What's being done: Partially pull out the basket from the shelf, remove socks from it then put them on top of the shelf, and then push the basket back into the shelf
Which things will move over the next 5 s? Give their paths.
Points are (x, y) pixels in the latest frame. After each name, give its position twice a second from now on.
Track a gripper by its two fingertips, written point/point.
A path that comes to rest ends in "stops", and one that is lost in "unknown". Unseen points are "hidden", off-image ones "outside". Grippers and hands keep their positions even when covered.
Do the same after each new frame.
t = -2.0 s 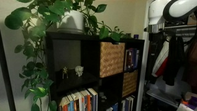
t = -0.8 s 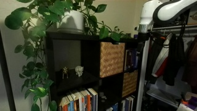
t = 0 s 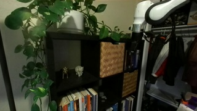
gripper: (135, 52)/(132, 55) (128, 47)/(126, 50) (121, 43)/(119, 47) (115, 43)/(114, 47) (114, 44)/(113, 49) (114, 44)/(114, 49) (114, 45)/(115, 50) (114, 45)/(115, 50) (115, 45)/(117, 50) (117, 45)/(120, 50) (121, 45)/(125, 50)

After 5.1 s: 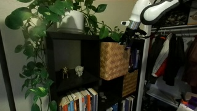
white rolled socks: (121, 45) (124, 45) (125, 45) (125, 45) (125, 45) (125, 45) (125, 45) (125, 41) (125, 35) (122, 33) (119, 34)
gripper: (121, 45)/(125, 50) (125, 46)/(130, 50) (124, 42)/(127, 46) (125, 35)/(123, 38) (128, 38)/(125, 42) (127, 44)/(124, 47) (126, 46)/(124, 48) (125, 42)/(124, 43) (125, 34)/(124, 34) (121, 34)/(120, 34) (120, 33)/(117, 35)

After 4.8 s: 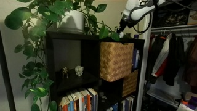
black-and-white patterned socks: hidden hidden hidden hidden hidden hidden hidden hidden hidden (123, 43) (125, 37)
gripper: (119, 35)/(118, 35) (121, 29)/(118, 32) (125, 30)/(120, 33) (127, 35)/(123, 36) (128, 41)/(123, 42) (127, 47)/(121, 47) (125, 51)/(120, 52) (123, 52)/(120, 53) (122, 52)/(120, 52) (124, 46)/(122, 46) (126, 38)/(124, 38)

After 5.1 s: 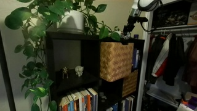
black-and-white patterned socks: (126, 35) (128, 31) (125, 34) (122, 34) stops
gripper: (127, 36)/(125, 36) (129, 31)/(127, 32) (126, 33)/(124, 34) (124, 33)/(121, 34) (126, 28)/(120, 30) (127, 29)/(121, 30) (128, 35)/(122, 35) (127, 43)/(122, 43) (125, 49)/(120, 50) (124, 54)/(120, 56) (122, 54)/(120, 55)

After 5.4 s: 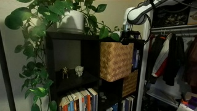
gripper: (123, 50)/(123, 50) (123, 42)/(123, 42) (124, 44)/(122, 44) (123, 50)/(120, 50) (123, 53)/(119, 54) (121, 55)/(119, 55) (121, 54)/(120, 54) (122, 47)/(121, 47) (122, 40)/(122, 40) (125, 40)/(124, 40) (126, 39)/(126, 39)

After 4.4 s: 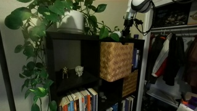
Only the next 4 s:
woven basket: (116, 61) (116, 61) (116, 61) (116, 61) (115, 61) (114, 61) (113, 60) stops
gripper: (124, 40)/(124, 40) (126, 40)/(125, 40) (128, 38)/(128, 38) (129, 44)/(129, 44) (126, 50)/(126, 51) (123, 51)/(123, 51) (119, 50)/(119, 50) (117, 50)/(117, 50) (124, 51)/(121, 51)

